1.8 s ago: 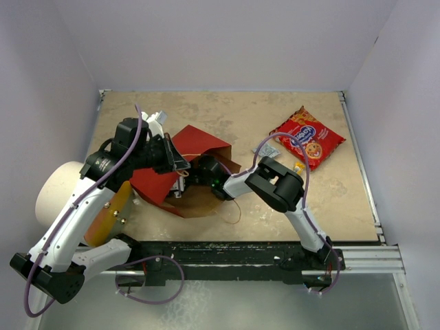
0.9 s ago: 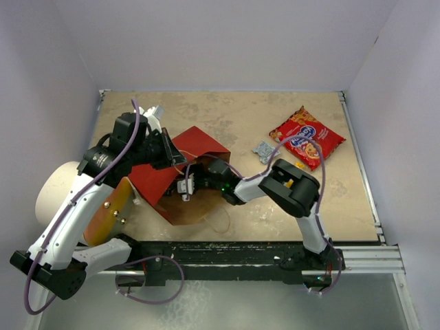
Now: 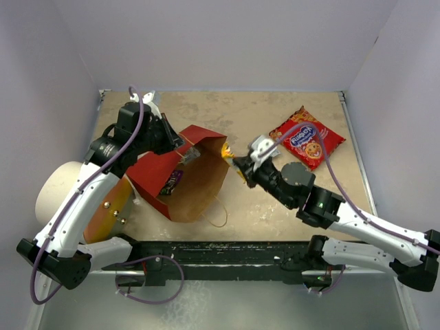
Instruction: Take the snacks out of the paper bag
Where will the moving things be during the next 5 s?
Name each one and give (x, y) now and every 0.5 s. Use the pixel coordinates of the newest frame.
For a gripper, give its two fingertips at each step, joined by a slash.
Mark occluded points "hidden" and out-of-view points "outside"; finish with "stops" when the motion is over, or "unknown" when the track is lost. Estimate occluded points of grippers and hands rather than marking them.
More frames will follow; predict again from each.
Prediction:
yellow candy packet: (232, 161) (278, 175) (302, 183) (303, 183) (304, 181) stops
robot's right gripper: (233, 158)/(233, 158) (290, 144)/(290, 144) (309, 178)/(309, 178) (301, 168)/(311, 176) (252, 156)/(265, 150) (203, 199)/(199, 182) (179, 191)/(172, 178) (174, 191)/(168, 181) (173, 191)/(167, 183) (169, 188)/(166, 184) (174, 190)/(174, 190)

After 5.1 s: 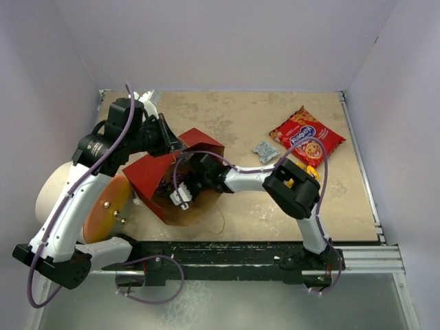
purple and brown candy packet: (172, 184) (198, 184) (245, 160) (282, 161) (277, 159) (281, 166) stops
robot's left gripper: (185, 145)/(185, 145) (186, 140)/(186, 140) (188, 138)/(188, 138) (190, 135)/(190, 135) (186, 138)/(186, 138) (183, 141)/(183, 141) (184, 141)/(184, 141) (183, 144)/(183, 144) (184, 147)/(184, 147) (186, 147)/(186, 147) (190, 148)/(190, 148)
robot's right gripper: (175, 190)/(175, 190) (187, 185)/(187, 185) (235, 175)/(235, 175) (284, 153)/(284, 153) (280, 152)/(280, 152) (285, 161)/(285, 161) (285, 149)/(293, 159) (227, 172)/(237, 164) (189, 200)/(185, 183) (174, 204)/(167, 189) (169, 202)/(163, 187)

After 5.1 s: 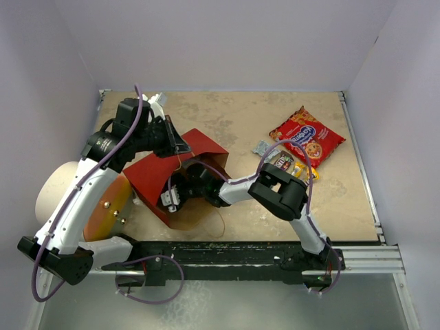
red paper bag: (178, 179) (179, 178) (179, 177) (186, 175) stops
purple and brown candy packet: hidden hidden hidden (169, 191) (176, 189) (206, 193) (253, 141) hidden (277, 168) stops
robot's left gripper: (191, 148)/(191, 148) (190, 150)/(190, 150) (188, 150)/(188, 150) (185, 153)/(185, 153) (186, 149)/(186, 149) (186, 152)/(186, 152) (186, 153)/(186, 153) (186, 153)/(186, 153) (184, 156)/(184, 156) stops
robot's right gripper: (165, 198)/(161, 184) (161, 190)/(160, 185) (165, 189)/(165, 189) (177, 191)/(177, 190) (185, 189)/(185, 188) (217, 194)/(217, 193) (262, 147)/(263, 146) (279, 145)/(279, 145) (279, 160)/(280, 161) (284, 163)/(284, 164) (284, 165)/(293, 171)

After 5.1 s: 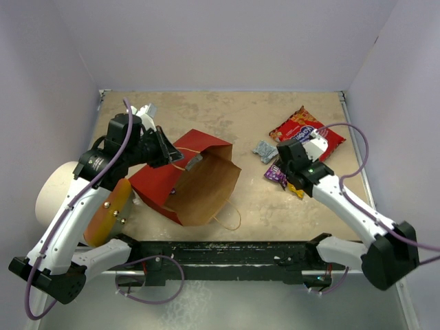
red paper bag: (187, 177) (187, 178) (186, 179) (185, 179) (184, 179) (184, 181) (181, 182) (179, 183) (179, 182) (180, 176) (182, 173)
purple and brown candy packet: (168, 188) (168, 189) (168, 190) (167, 190) (166, 189) hidden hidden hidden hidden (182, 191) (209, 187)
robot's left gripper: (183, 156)/(183, 156) (184, 157)/(184, 157) (183, 158)/(183, 158) (183, 161)/(183, 161) (184, 160)/(184, 160) (187, 163)/(187, 163) (190, 161)/(190, 161) (177, 169)/(177, 169) (170, 169)/(170, 169) (183, 152)/(183, 152) (189, 147)/(189, 147)
robot's right gripper: (283, 161)/(293, 168) (255, 156)/(267, 153) (212, 198)/(214, 181) (188, 192)/(186, 176) (178, 186)/(172, 173) (171, 184)/(163, 173) (163, 182)/(156, 172) (162, 174)/(161, 173) (168, 173)/(168, 173) (180, 192)/(180, 192) (218, 184)/(218, 184)

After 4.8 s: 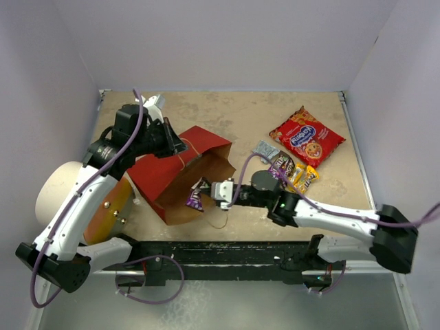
purple and brown candy packet: (197, 195) (231, 171) (238, 139) (280, 165) (280, 167) stops
robot's left gripper: (188, 147)/(188, 147) (189, 150)/(189, 150) (190, 150)/(190, 150) (191, 152)/(191, 152) (194, 153)/(194, 153) (195, 154)/(195, 154) (194, 154)/(194, 154) (192, 152)/(192, 152) (191, 149)/(191, 149) (190, 146)/(190, 146) (189, 140)/(189, 140)
robot's right gripper: (199, 190)/(199, 190) (234, 164)/(234, 164) (238, 138)/(238, 138) (279, 154)/(279, 154) (275, 162)/(275, 162) (276, 161)/(276, 161) (280, 168)/(279, 160) (262, 166)/(265, 156) (226, 198)/(228, 185) (191, 197)/(194, 182) (181, 194)/(184, 177)

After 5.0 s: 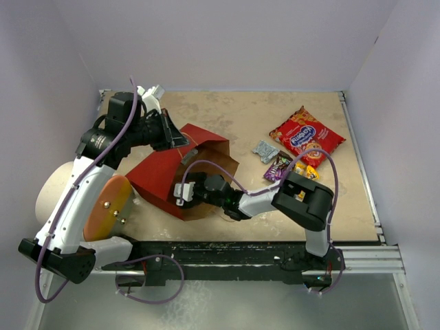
red paper bag: (184, 172) (182, 172) (182, 172) (179, 170) (179, 169) (182, 171) (182, 171) (182, 168) (177, 163) (177, 159) (184, 152)
silver snack packet: (188, 155) hidden hidden hidden hidden (187, 148) (188, 146) (187, 144) hidden hidden hidden
robot's left gripper: (189, 142)/(189, 142) (191, 146)/(191, 146) (191, 147)/(191, 147) (188, 148)/(188, 148) (184, 139)/(184, 139) (184, 134)/(184, 134) (187, 137)/(187, 137) (188, 139)/(188, 139) (180, 148)/(180, 148) stops
robot's right gripper: (182, 191)/(185, 174) (177, 167)/(183, 151) (175, 161)/(182, 145) (182, 149)/(183, 148) (185, 154)/(185, 154) (185, 163)/(185, 163) (173, 158)/(180, 148) (177, 158)/(184, 147) (183, 149)/(189, 140) (189, 143)/(192, 139) (193, 135)/(201, 127)

